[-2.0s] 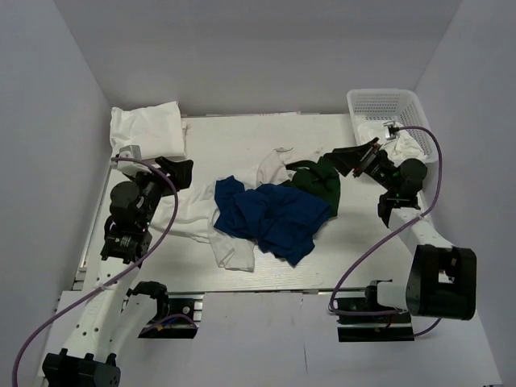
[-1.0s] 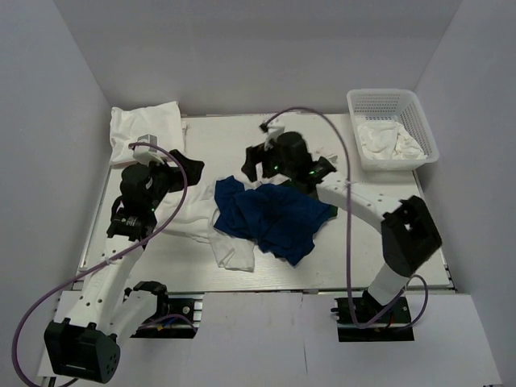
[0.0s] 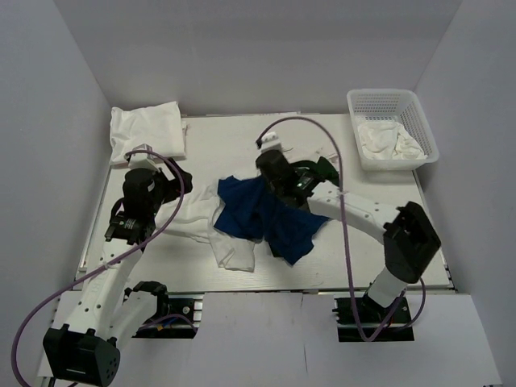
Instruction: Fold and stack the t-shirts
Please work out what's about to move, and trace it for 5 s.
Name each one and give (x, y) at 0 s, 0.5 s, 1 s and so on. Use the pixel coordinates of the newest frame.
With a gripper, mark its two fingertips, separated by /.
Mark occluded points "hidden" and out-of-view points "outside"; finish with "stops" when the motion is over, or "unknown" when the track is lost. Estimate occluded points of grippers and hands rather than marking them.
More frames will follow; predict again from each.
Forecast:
blue t-shirt: (272, 214) (344, 111) (423, 96) (393, 127) (387, 133) (387, 133) (387, 133) (387, 133) hidden hidden hidden
green and white t-shirt: (298, 196) (298, 196) (298, 196) (298, 196) (298, 196) (299, 199) (308, 176) (333, 116) (372, 131) (380, 135) (381, 136)
robot's left gripper: (165, 184)/(189, 174) (162, 187)/(187, 177) (169, 189)/(193, 179) (170, 183)/(194, 174) (162, 178)/(187, 169) (161, 185)/(186, 175) (160, 186)/(184, 176) (159, 187)/(183, 176) (165, 195)/(186, 184) (170, 200)/(193, 188) (175, 205)/(198, 194)
robot's right gripper: (273, 173)/(273, 173) (391, 46)/(391, 46) (431, 32)/(431, 32) (391, 107)/(415, 115) (290, 120)/(315, 111) (271, 194)/(292, 188) (295, 159)/(296, 158) (372, 65)/(374, 65) (417, 93)/(418, 94) (396, 127)/(419, 131) (340, 109)/(364, 101)

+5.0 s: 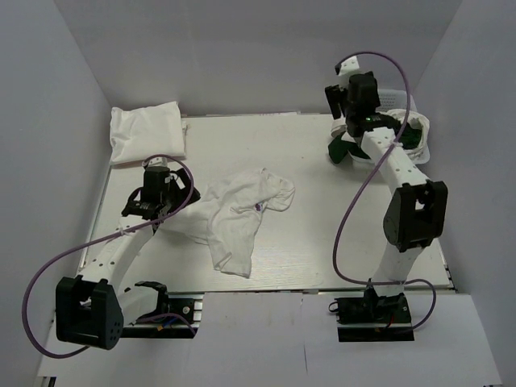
blue t-shirt: hidden hidden hidden hidden hidden hidden (378, 142) (367, 142) (365, 142) (370, 141) (370, 141)
white plastic basket: (385, 129) (385, 129) (386, 129) (386, 129) (386, 129) (385, 129) (383, 130) (375, 129) (373, 129) (379, 130) (381, 130)
robot's right gripper: (342, 104)/(368, 96) (347, 138)/(354, 135) (347, 133)/(354, 131) (348, 138)/(354, 136) (355, 136)/(355, 136) (410, 100)/(410, 100) (402, 142)/(402, 142) (377, 132)/(401, 136) (331, 115)/(355, 112) (348, 121)/(348, 121) (365, 114)/(365, 114)

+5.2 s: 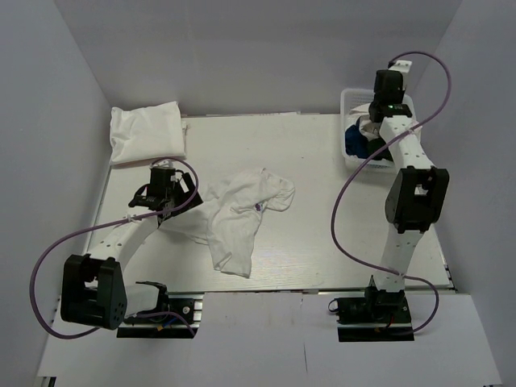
white SpongeBob print t-shirt: (227, 214) (227, 214) (227, 214) (228, 214) (227, 208) (233, 183) (240, 176) (246, 184) (253, 189) stops
robot's left gripper: (178, 210)/(200, 200) (175, 214)/(197, 201) (166, 226)/(186, 209) (180, 215)/(180, 215) (180, 201)/(180, 201) (174, 165)/(174, 165) (156, 152)/(156, 152) (182, 165)/(193, 157) (165, 192)/(186, 175) (170, 210)/(190, 193) (184, 229)/(205, 215)
robot's right gripper: (393, 109)/(393, 109) (374, 127)/(398, 132) (314, 117)/(341, 115) (288, 190)/(311, 185) (284, 190)/(285, 190) (321, 147)/(321, 147) (358, 141)/(358, 141) (328, 151)/(341, 153) (292, 172)/(316, 168) (271, 225)/(293, 214) (266, 228)/(286, 215)

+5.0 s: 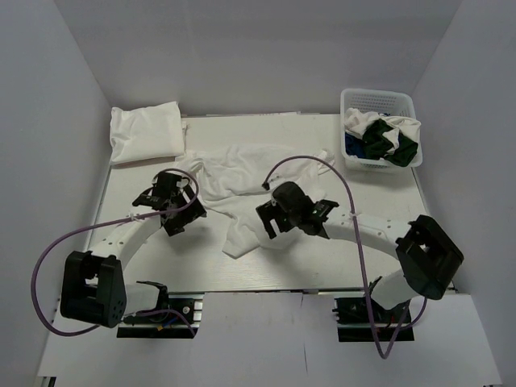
white SpongeBob print t-shirt: (254, 189) (255, 189) (259, 187) (262, 185) (262, 183) (248, 171) (252, 168) (283, 191) (263, 224) (264, 244) (263, 244)
robot's left gripper: (184, 229)/(205, 215) (175, 224)/(196, 209) (173, 220)/(194, 204) (173, 226)/(193, 210) (170, 217)/(187, 203) (189, 184)/(189, 184) (157, 110)/(157, 110) (78, 123)/(78, 123) (158, 129)/(158, 129) (173, 198)/(187, 185) (192, 207)/(208, 195)
robot's right gripper: (266, 228)/(286, 215) (243, 247)/(256, 231) (305, 215)/(305, 215) (327, 216)/(327, 216) (327, 211)/(327, 211) (326, 189)/(326, 189) (351, 130)/(351, 130) (455, 154)/(455, 154) (346, 97)/(346, 97) (298, 167)/(321, 161) (280, 225)/(300, 220)

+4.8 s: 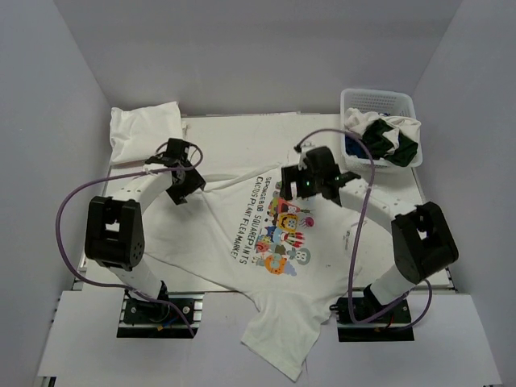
white SpongeBob print t-shirt: (263, 244) (264, 244) (264, 235) (264, 233) (264, 233) (264, 232) (262, 228) (262, 227) (262, 227) (263, 228) (266, 217)
robot's left gripper: (186, 201)/(201, 189) (201, 194)/(217, 183) (204, 163)/(219, 152) (205, 131)/(220, 121) (206, 147)/(226, 137) (209, 163)/(228, 153) (214, 133)/(230, 120) (206, 125)/(226, 114) (198, 184)/(219, 175) (193, 195)/(215, 185) (192, 195)/(213, 185)
robot's right gripper: (280, 194)/(301, 189) (279, 226)/(299, 222) (280, 226)/(299, 222) (281, 226)/(300, 221) (281, 226)/(300, 221) (281, 225)/(300, 221) (281, 225)/(300, 221) (287, 223)/(308, 220) (312, 190)/(337, 196) (321, 196)/(344, 203) (301, 159)/(322, 165)

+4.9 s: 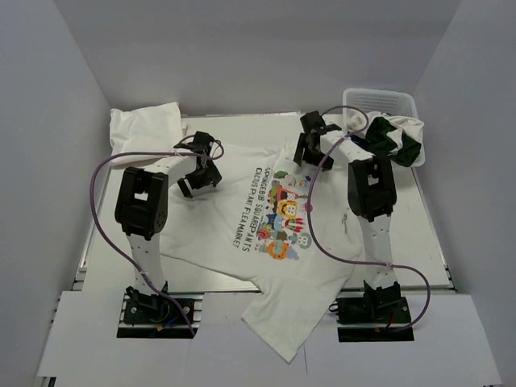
white SpongeBob print t-shirt: (265, 219) (272, 203) (273, 198) (273, 198) (273, 198) (273, 198) (273, 197) (273, 196) (269, 190) (266, 179) (266, 173)
robot's left gripper: (192, 196)/(213, 186) (193, 196)/(213, 184) (190, 189)/(210, 177) (164, 248)/(183, 231) (163, 261)/(173, 245) (173, 245)/(173, 245) (172, 244)/(172, 244) (172, 244)/(172, 244) (173, 235)/(173, 235) (176, 208)/(176, 208) (179, 186)/(179, 186)
robot's right gripper: (302, 165)/(324, 170) (298, 139)/(318, 144) (299, 138)/(320, 138) (285, 163)/(307, 156) (286, 181)/(307, 177) (303, 220)/(327, 220) (303, 287)/(327, 279) (325, 294)/(327, 294) (316, 234)/(316, 234) (319, 181)/(319, 181) (322, 159)/(322, 159)

